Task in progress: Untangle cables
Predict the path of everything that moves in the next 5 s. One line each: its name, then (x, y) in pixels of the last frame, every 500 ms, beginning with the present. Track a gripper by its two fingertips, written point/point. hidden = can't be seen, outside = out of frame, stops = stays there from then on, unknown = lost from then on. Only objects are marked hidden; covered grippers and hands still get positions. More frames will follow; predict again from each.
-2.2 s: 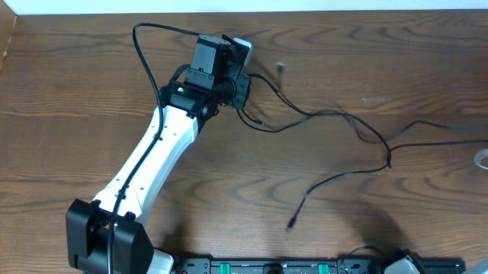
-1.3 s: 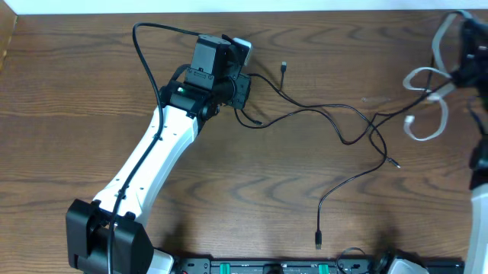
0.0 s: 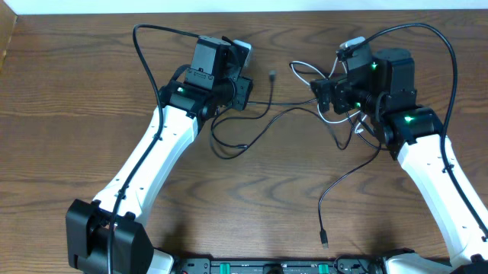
white cable: (329, 91) (329, 91) (329, 91) (329, 91) (329, 91) (329, 91) (329, 93) (328, 76) (333, 76) stops
longer black cable: (305, 118) (303, 118) (303, 118) (306, 117) (309, 116) (311, 112) (335, 82) (360, 59) (393, 80) (405, 112) (420, 139)
robot's left gripper: (238, 79)/(253, 86) (252, 77)/(270, 84) (243, 90)/(260, 96) stops
robot's right gripper: (313, 84)/(350, 70) (347, 89)/(389, 82) (340, 95)/(380, 90) (313, 105)/(347, 97) (301, 122)/(330, 112) (314, 107)/(314, 107) (338, 37)/(338, 37) outside outside outside outside

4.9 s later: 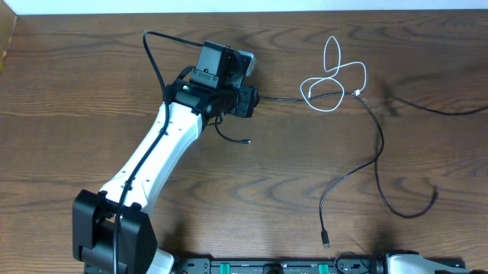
shorter black cable: (319, 139) (320, 139) (320, 139) (320, 139) (320, 139) (320, 139) (320, 139) (320, 139) (321, 139) (328, 137) (342, 135)
longer black cable: (416, 137) (427, 151) (427, 151) (422, 151) (417, 151) (414, 148) (412, 146) (400, 133) (399, 131) (402, 128) (414, 128)
robot's right gripper: outside outside outside outside outside (460, 123)/(466, 126) (422, 97)/(456, 113) (377, 116)/(410, 125) (383, 124)/(409, 131) (395, 124)/(395, 124) (423, 125)/(423, 125)

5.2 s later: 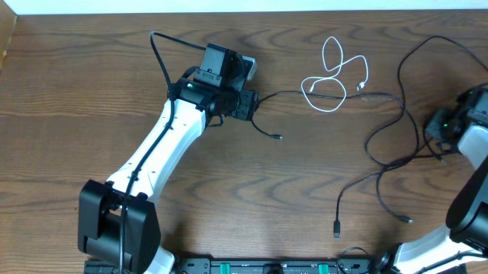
longer black cable: (419, 128) (431, 130) stops
robot's right gripper: (443, 127)/(443, 127) (474, 141)/(474, 141) (480, 135)/outside (406, 109)/(433, 125) (396, 112)/(429, 116) (384, 117)/(417, 108) (381, 115)/(406, 105) (377, 118)/(397, 111) (377, 115)/(398, 108) (364, 102)/(391, 92) (368, 97)/(396, 86)

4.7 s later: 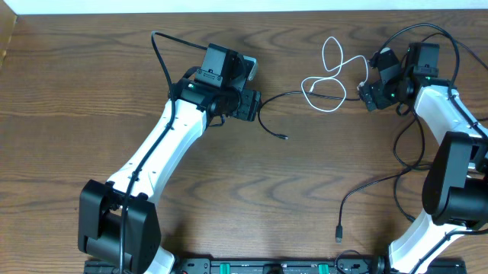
white cable: (334, 75) (334, 75) (333, 69) (332, 54) (332, 46) stops
shorter black cable: (352, 137) (352, 137) (344, 130) (355, 94) (364, 53) (362, 34) (353, 37) (356, 52) (396, 78) (437, 104) (449, 122)
longer black cable: (433, 129) (433, 129) (430, 128) (421, 124) (416, 121) (414, 121) (411, 121) stops
robot's right gripper: (362, 94)/(389, 82) (370, 105)/(397, 95) (381, 102)/(381, 102) (390, 22)/(390, 22) outside outside outside outside outside outside outside

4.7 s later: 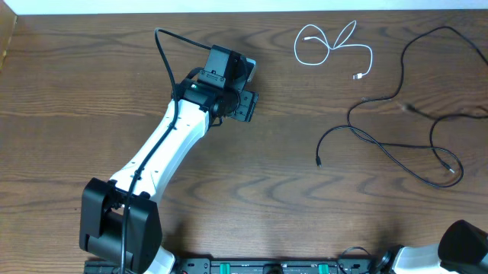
shorter black cable: (454, 114) (445, 127) (437, 141) (423, 151) stops
robot's left gripper: (234, 96)/(255, 105) (233, 99)/(254, 108) (233, 99)/(254, 108) (231, 97)/(257, 108) (253, 71)/(283, 85) (278, 45)/(306, 55) (297, 33)/(325, 41) (301, 53)/(328, 61) (297, 51)/(322, 59) (292, 48)/(315, 59) (302, 49)/(323, 65)
robot's right gripper: outside outside (473, 110)/outside (458, 77)/outside (382, 72)/(424, 72) (334, 91)/(374, 79) (359, 101)/(411, 81) (357, 103)/(408, 83) (354, 102)/(404, 82) (349, 101)/(397, 81) (349, 103)/(397, 83)

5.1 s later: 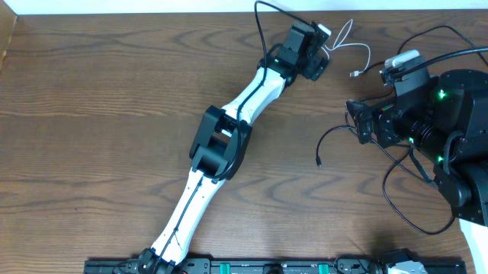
white cable: (335, 47) (335, 47) (332, 47) (332, 47) (331, 47) (330, 47) (325, 44) (308, 27) (279, 43) (272, 53) (301, 58)
robot's left gripper: (303, 44)/(325, 61) (307, 33)/(324, 54) (289, 41)/(306, 60) (299, 49)/(300, 50) (293, 40)/(306, 52) (293, 45)/(295, 47) (294, 35)/(295, 36) outside outside outside outside
robot's right gripper: (349, 104)/(397, 85) (349, 105)/(396, 86) (348, 106)/(396, 86) (348, 107)/(395, 87) (347, 108)/(394, 88) (347, 110)/(394, 90) (347, 112)/(393, 92) (350, 106)/(398, 87) (355, 98)/(403, 83) (379, 101)/(427, 106) (460, 125)/outside

